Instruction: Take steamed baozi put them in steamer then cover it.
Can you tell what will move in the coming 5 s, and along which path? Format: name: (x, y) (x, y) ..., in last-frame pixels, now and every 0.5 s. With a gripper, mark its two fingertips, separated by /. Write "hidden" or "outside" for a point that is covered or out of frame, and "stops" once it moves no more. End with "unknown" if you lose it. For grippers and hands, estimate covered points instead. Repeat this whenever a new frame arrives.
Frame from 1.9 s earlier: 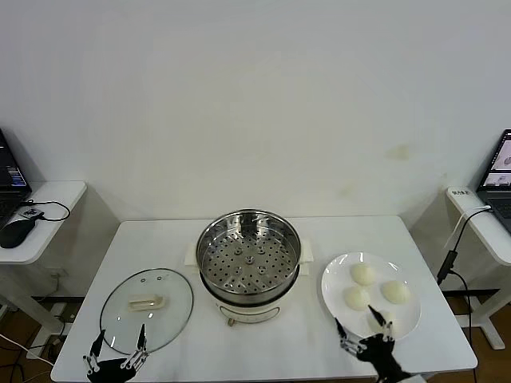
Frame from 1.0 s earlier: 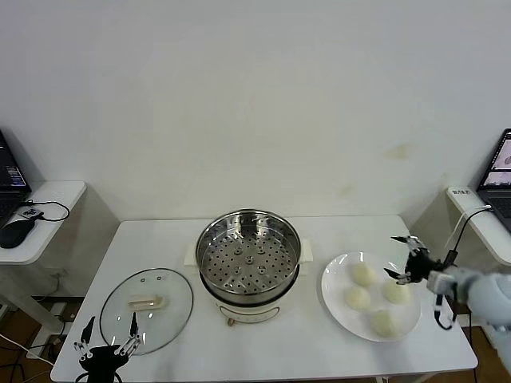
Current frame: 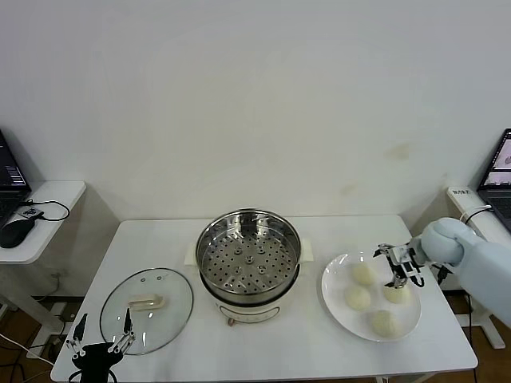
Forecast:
white steamed baozi: (363, 274) (363, 274) (364, 271) (367, 261) (353, 232) (296, 214) (251, 224) (242, 230) (244, 232) stops
robot's left gripper: (84, 315)/(126, 309) (83, 314)/(125, 309) (83, 315)/(125, 310) (83, 316)/(125, 311) (90, 314)/(131, 309) (88, 311)/(129, 306) (81, 310)/(123, 304) (79, 309)/(121, 303) (80, 308)/(122, 302) (81, 304)/(124, 299) (86, 298)/(128, 295)
robot's right gripper: (373, 261)/(382, 288) (361, 261)/(369, 288) (359, 263)/(366, 284) (363, 258)/(370, 278) (341, 215)/(349, 236) (273, 204)/(286, 224) (233, 225)/(251, 240) (233, 232)/(253, 242) (234, 230)/(260, 242) (250, 212)/(272, 233) (320, 223)/(334, 252)

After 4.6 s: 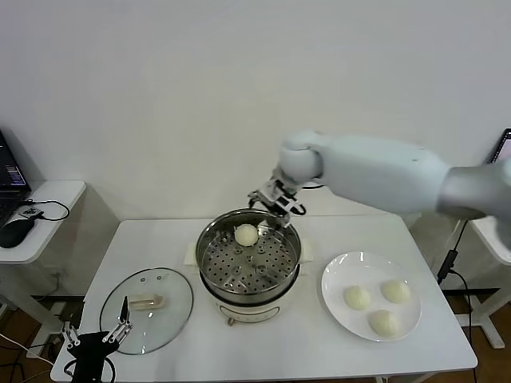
white steamed baozi: (357, 298) (357, 298) (357, 298) (357, 297) (357, 297) (358, 297) (331, 277) (298, 252) (265, 228) (234, 239) (218, 251)
robot's left gripper: (82, 302)/(124, 297) (88, 298)/(129, 295) (87, 298)/(128, 294) (88, 299)/(129, 295) (86, 298)/(127, 294) (86, 298)/(127, 294) (86, 298)/(127, 293) (91, 292)/(132, 289) (85, 291)/(126, 288) stops
robot's right gripper: (267, 210)/(286, 234) (335, 233)/(349, 262) (357, 262)/(370, 292) (359, 280)/(371, 309) (357, 286)/(367, 314) (353, 289)/(361, 312) (356, 275)/(363, 296) (327, 218)/(332, 241) (260, 214)/(264, 238) (227, 235)/(229, 257) (218, 242)/(220, 267)

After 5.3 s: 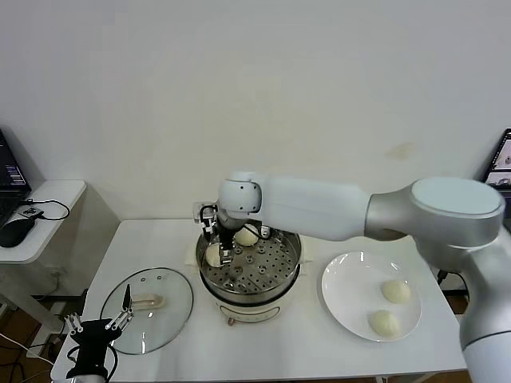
white steamed baozi: (385, 322) (385, 322) (385, 322) (385, 322) (385, 322) (385, 322) (384, 322) (376, 295) (365, 251) (323, 248) (274, 256)
robot's left gripper: (85, 290)/(126, 285) (89, 289)/(131, 286) (96, 290)/(137, 288) (98, 296)/(139, 293) (98, 299)/(138, 297) (97, 298)/(137, 296) (98, 298)/(138, 296) (96, 298)/(137, 295) (97, 294)/(137, 292) (94, 293)/(135, 291) (86, 295)/(128, 291)
robot's right gripper: (221, 233)/(226, 262) (288, 219)/(299, 249) (361, 259)/(376, 290) (377, 291)/(392, 324) (380, 307)/(394, 339) (381, 311)/(393, 340) (381, 313)/(390, 338) (381, 304)/(389, 326) (363, 240)/(369, 262) (294, 215)/(303, 236) (247, 247)/(263, 264)

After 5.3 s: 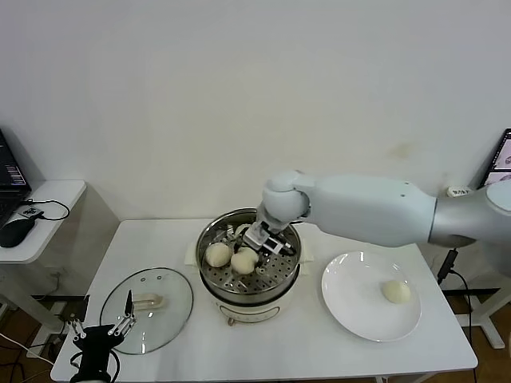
white steamed baozi: (244, 260) (244, 270) (247, 275) stops
white steamed baozi: (396, 291) (396, 291) (396, 291) (396, 291) (396, 291) (396, 291) (396, 291) (396, 291) (396, 290) (393, 282) (368, 250)
robot's left gripper: (86, 296)/(128, 291) (89, 296)/(130, 291) (87, 296)/(129, 292) (89, 292)/(131, 289) (98, 289)/(138, 287) (96, 292)/(136, 290) (94, 294)/(135, 292) (94, 294)/(135, 292) (94, 294)/(135, 292) (95, 294)/(136, 291) (98, 290)/(139, 288)
robot's right gripper: (236, 257)/(255, 271) (237, 272)/(258, 283) (235, 261)/(263, 278) (284, 220)/(302, 248) (364, 232)/(374, 262) (395, 265)/(402, 294) (402, 279)/(409, 307) (398, 283)/(404, 308) (398, 283)/(402, 304) (398, 280)/(403, 298) (371, 237)/(374, 257)

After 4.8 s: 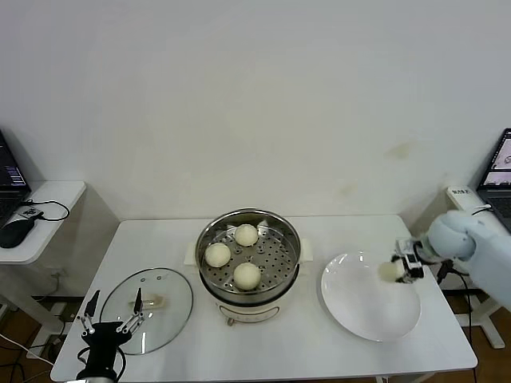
white steamed baozi: (390, 271) (335, 220) (282, 225) (268, 240) (270, 248) stops
robot's left gripper: (97, 291)/(137, 289) (98, 289)/(138, 287) (94, 289)/(135, 286) (91, 287)/(132, 283) (91, 288)/(132, 284) (93, 287)/(134, 284) (94, 290)/(134, 290) (89, 289)/(124, 300) (116, 302)/(137, 320) (130, 293)/(144, 313) (130, 276)/(142, 295)
robot's right gripper: (390, 261)/(394, 280) (333, 212)/(335, 233) (281, 218)/(282, 238) (273, 235)/(274, 255) (276, 239)/(277, 261) (278, 227)/(277, 257) (288, 204)/(272, 232) (359, 188)/(327, 206) (435, 238)/(396, 244) (456, 268)/(415, 271) (456, 282)/(415, 284)

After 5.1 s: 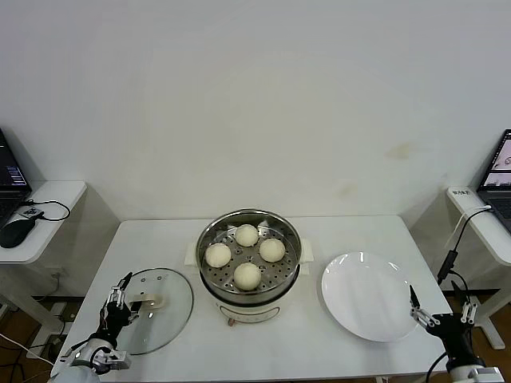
glass lid with cream handle: (147, 311) (146, 308) (145, 306) (135, 283) (124, 261) (136, 247) (180, 245) (225, 243) (246, 246) (249, 249) (248, 251)
robot's left gripper: (130, 273)/(142, 293) (134, 269)/(144, 286) (141, 276)/(144, 282) (122, 271)/(124, 273) (86, 237)/(87, 239) (130, 210)/(131, 212) (192, 212)/(193, 214) (231, 208)/(231, 210) (245, 214)/(245, 216) (249, 219)/(250, 221) (247, 219)/(247, 221)
robot's right gripper: (455, 284)/(415, 286) (450, 288)/(411, 290) (449, 289)/(410, 291) (443, 289)/(404, 292) (435, 289)/(397, 294) (418, 293)/(381, 299) (403, 296)/(368, 303) (395, 304)/(361, 311) (392, 307)/(359, 314) (390, 309)/(357, 317) (386, 311)/(353, 319)

